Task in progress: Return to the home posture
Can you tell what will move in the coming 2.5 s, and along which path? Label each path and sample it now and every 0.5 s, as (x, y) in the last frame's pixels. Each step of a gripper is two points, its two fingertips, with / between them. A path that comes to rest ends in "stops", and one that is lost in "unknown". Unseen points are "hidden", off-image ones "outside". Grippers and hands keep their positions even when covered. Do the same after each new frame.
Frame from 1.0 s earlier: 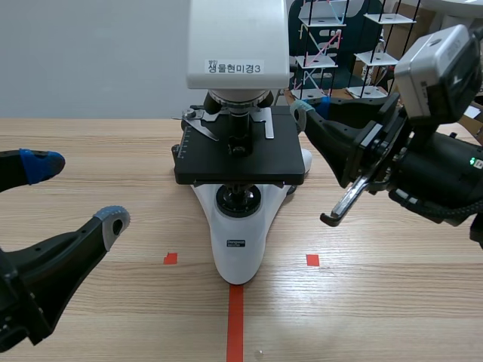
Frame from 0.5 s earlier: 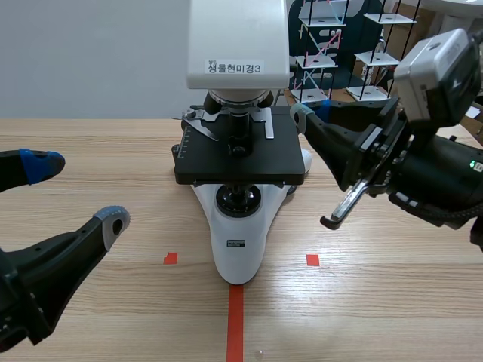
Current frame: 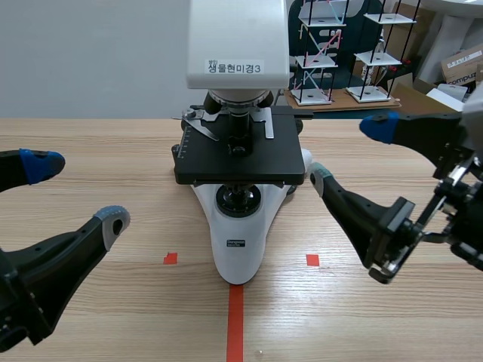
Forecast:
robot's right gripper: (323, 168)/(368, 126) (372, 218)/(435, 157) (393, 229)/(457, 164) (393, 228)/(457, 163) (392, 231)/(456, 166) (392, 233)/(456, 167)

